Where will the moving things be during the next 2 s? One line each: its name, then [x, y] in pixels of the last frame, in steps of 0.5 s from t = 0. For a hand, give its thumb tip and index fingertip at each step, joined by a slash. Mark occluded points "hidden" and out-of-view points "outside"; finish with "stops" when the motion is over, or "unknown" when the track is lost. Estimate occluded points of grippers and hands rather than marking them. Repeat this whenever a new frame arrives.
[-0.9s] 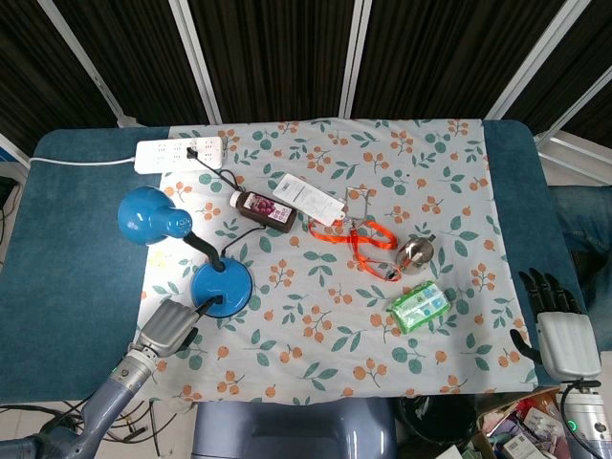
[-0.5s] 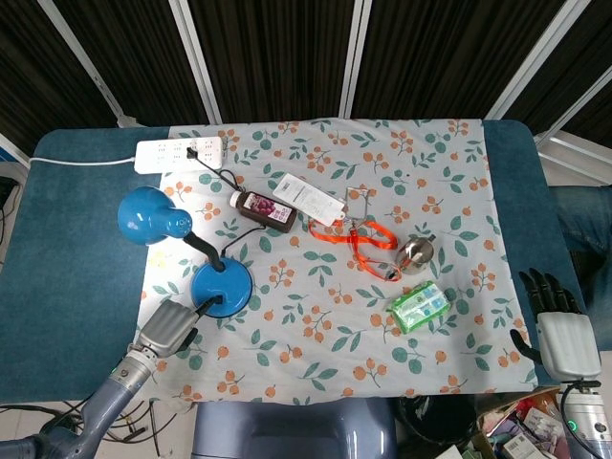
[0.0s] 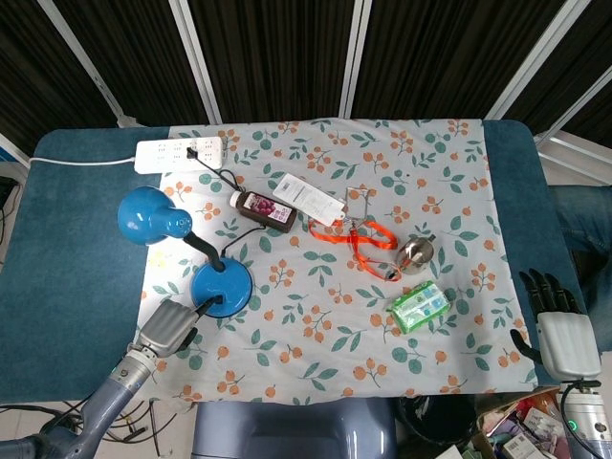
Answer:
left robot hand: [196, 329]/[217, 298] [196, 329]/[217, 298] [196, 328]/[216, 298] [192, 326]/[212, 293] [182, 324]/[200, 285]

